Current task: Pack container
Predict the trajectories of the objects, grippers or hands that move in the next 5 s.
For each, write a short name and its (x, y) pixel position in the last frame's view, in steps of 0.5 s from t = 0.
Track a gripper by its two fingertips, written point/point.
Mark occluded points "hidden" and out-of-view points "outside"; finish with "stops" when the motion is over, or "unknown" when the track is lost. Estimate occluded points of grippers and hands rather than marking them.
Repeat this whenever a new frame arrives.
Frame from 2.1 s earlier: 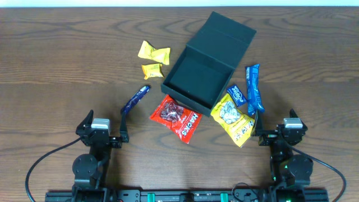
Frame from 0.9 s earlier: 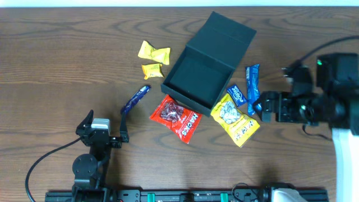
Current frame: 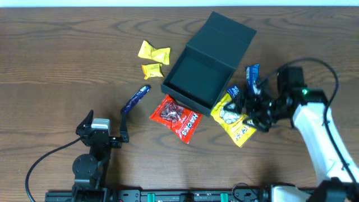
robot's right gripper: (225, 107)/(242, 120) (244, 108)/(269, 114) (235, 123)/(261, 107) (232, 129)/(251, 112) (225, 125)/(245, 107) (224, 121)/(245, 104) (224, 129)/(243, 113) (221, 127)/(239, 112) (226, 121)/(233, 115) (227, 119)/(232, 115) (231, 114)/(237, 111)

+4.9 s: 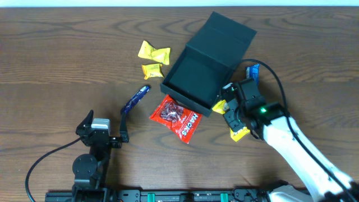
yellow Hacks candy bag: (233, 117) (222, 104) (211, 91) (202, 82) (200, 83) stops
robot's right gripper: (230, 115)/(236, 111) (223, 102)/(228, 99) (203, 82)/(206, 81) (199, 78)/(203, 79) (212, 83)/(215, 85) (195, 76)/(215, 92) (192, 94)/(215, 80) (210, 101)/(205, 73) (214, 91)/(199, 71) (212, 81)/(196, 66) (209, 88)/(194, 73)

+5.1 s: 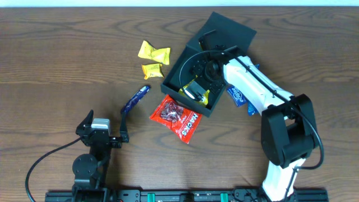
yellow Hacks candy bag: (200, 84) (200, 84) (200, 84) (197, 78) (196, 74) (195, 70) (195, 67) (198, 73) (205, 84) (212, 87) (213, 86)
robot's right gripper: (209, 88)/(194, 74) (205, 91)/(195, 81) (200, 86)/(198, 85) (196, 79)/(196, 79) (193, 69)/(193, 69) (188, 59)/(188, 59) (191, 59)/(191, 59) (207, 63)/(207, 63) (210, 82)/(210, 82) (213, 82)/(218, 89) (205, 72)/(212, 78)

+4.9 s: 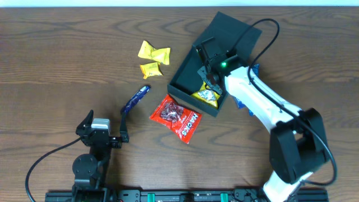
red Hacks candy bag: (176, 118) (176, 118) (176, 118) (176, 118) (176, 118) (176, 118) (175, 117) (177, 117) (184, 114) (189, 107) (194, 111)
robot's right gripper: (208, 74)/(214, 81) (191, 84)/(199, 86) (185, 110)/(198, 117) (188, 127)/(199, 134) (191, 132)/(200, 138) (191, 130)/(197, 133) (193, 130)/(193, 130) (194, 128)/(194, 128) (187, 110)/(187, 110) (186, 104)/(186, 104) (196, 78)/(196, 78)

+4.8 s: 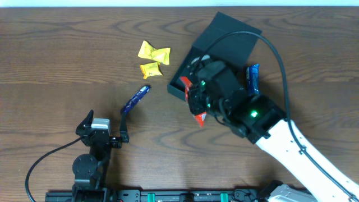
red Hacks candy bag: (194, 102) (193, 124) (192, 128) (192, 128) (192, 128) (192, 128) (191, 128) (187, 126) (184, 124) (177, 113) (177, 92)
robot's right gripper: (190, 88)/(190, 88) (192, 86)/(204, 78) (189, 115)/(204, 107) (180, 115)/(203, 131) (186, 124)/(204, 146) (184, 123)/(202, 142) (182, 124)/(200, 141) (187, 130)/(193, 135) (184, 129)/(190, 134) (169, 116)/(176, 120) (174, 95)/(181, 98)

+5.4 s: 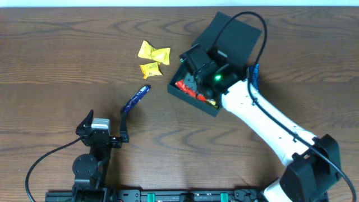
robot's right gripper: (194, 77)/(201, 81) (196, 75)/(202, 78) (187, 78)/(197, 83) (186, 73)/(193, 76) (187, 72)/(187, 72) (190, 81)/(190, 81) (196, 84)/(196, 84) (203, 73)/(203, 73) (225, 89)/(226, 89) (225, 107)/(256, 99) (231, 104)/(255, 94)

